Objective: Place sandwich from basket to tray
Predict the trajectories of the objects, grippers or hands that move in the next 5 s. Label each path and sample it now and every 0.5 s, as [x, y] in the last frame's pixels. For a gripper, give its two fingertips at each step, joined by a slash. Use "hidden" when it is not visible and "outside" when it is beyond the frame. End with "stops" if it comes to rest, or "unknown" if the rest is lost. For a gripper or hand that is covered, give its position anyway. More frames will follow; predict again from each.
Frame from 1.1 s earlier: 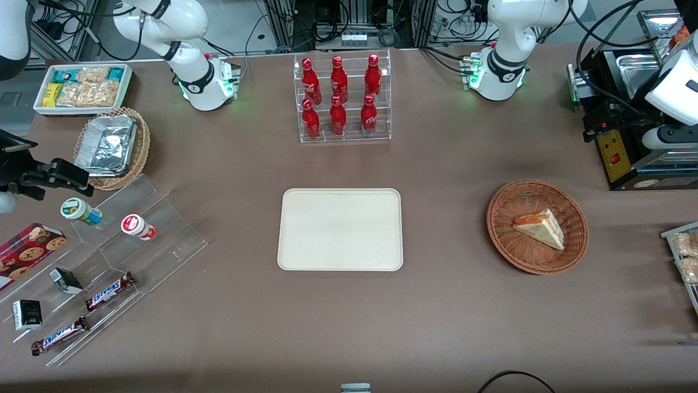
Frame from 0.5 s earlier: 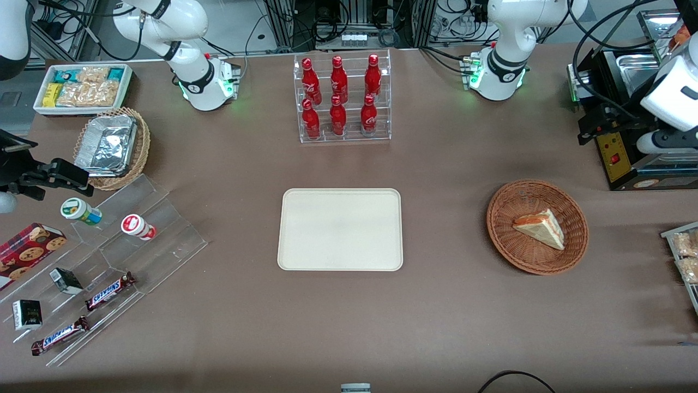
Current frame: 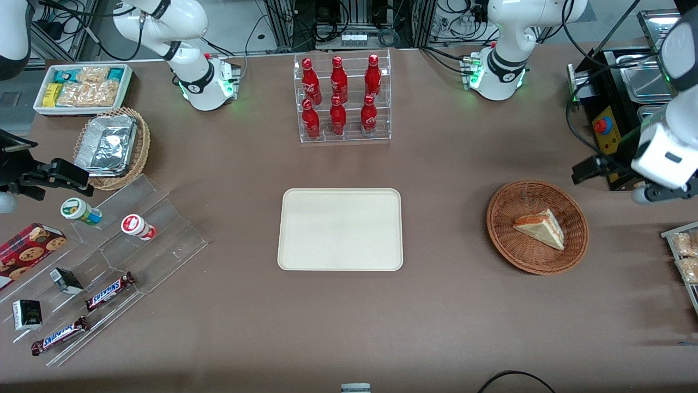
triangular sandwich: [542, 228] [542, 228] [542, 228] [542, 228] [543, 230] [537, 235] [503, 240] [437, 239] [381, 233] [371, 233] [370, 233]
gripper: [576, 180]/[616, 172] [570, 203]/[597, 183] [554, 223]/[566, 197] [543, 234]/[549, 207] [536, 235]/[541, 214] [540, 234]/[543, 224] [502, 238]/[507, 230] [429, 231]/[437, 227] [375, 221]/[383, 220] [370, 223]/[377, 222] [367, 223]/[377, 222]

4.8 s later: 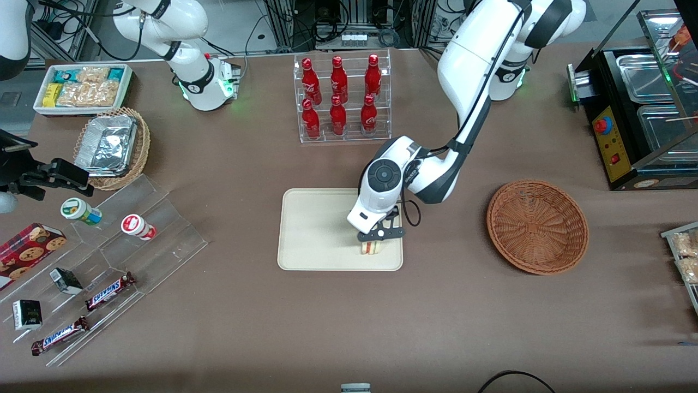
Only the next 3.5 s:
gripper: [367, 223]/[376, 222] [365, 224]/[377, 223] [363, 238]/[392, 232] [434, 249]/[466, 237] [518, 233]/[554, 222] [557, 191]/[599, 185] [571, 154]/[615, 148] [564, 153]/[610, 149]

